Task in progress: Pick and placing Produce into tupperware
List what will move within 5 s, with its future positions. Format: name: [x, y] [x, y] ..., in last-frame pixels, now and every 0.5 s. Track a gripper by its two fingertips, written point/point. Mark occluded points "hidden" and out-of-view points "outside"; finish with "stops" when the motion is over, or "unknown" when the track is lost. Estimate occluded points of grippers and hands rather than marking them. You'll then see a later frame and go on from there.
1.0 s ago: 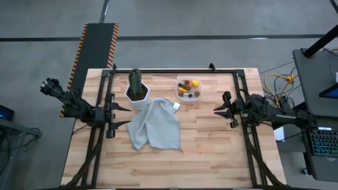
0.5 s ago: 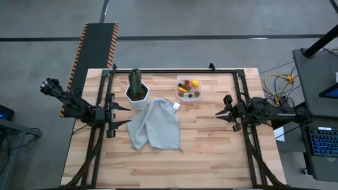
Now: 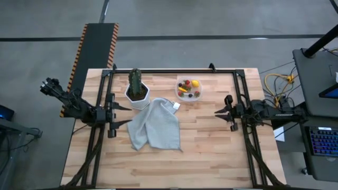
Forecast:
robot's left gripper: [131, 110]/[131, 119] [131, 110]/[132, 119] [135, 126]/[135, 127] [132, 108]/[132, 108] [131, 108]/[131, 108] [130, 110]/[130, 110] [133, 112]/[133, 112] stops

